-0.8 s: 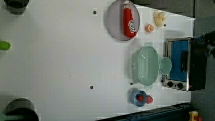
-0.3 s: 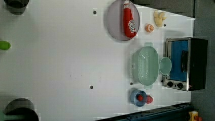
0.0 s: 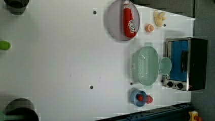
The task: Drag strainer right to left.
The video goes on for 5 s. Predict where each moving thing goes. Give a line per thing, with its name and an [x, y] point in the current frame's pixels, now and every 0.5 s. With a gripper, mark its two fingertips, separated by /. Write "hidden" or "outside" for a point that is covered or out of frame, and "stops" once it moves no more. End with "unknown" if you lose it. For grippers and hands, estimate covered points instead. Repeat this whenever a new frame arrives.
green oval strainer: [145, 66] [145, 66] [145, 66] [145, 66] [143, 66] [134, 66] [124, 66] [115, 67] [106, 67] [97, 68] [88, 69]
black two-finger gripper: outside [159, 63]/[165, 77] [146, 59]/[150, 73] [140, 59]/[141, 72] [136, 60]/[137, 73] [125, 60]/[126, 74] [114, 60]/[115, 74] [104, 60]/[105, 75] [94, 60]/[95, 76] [84, 61]/[85, 77] [74, 61]/[76, 79]

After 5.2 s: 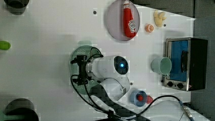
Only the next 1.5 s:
black two-finger gripper: [71, 62]/[73, 80] [74, 63]/[78, 81] [128, 51]/[132, 69] [202, 33]/[205, 52]

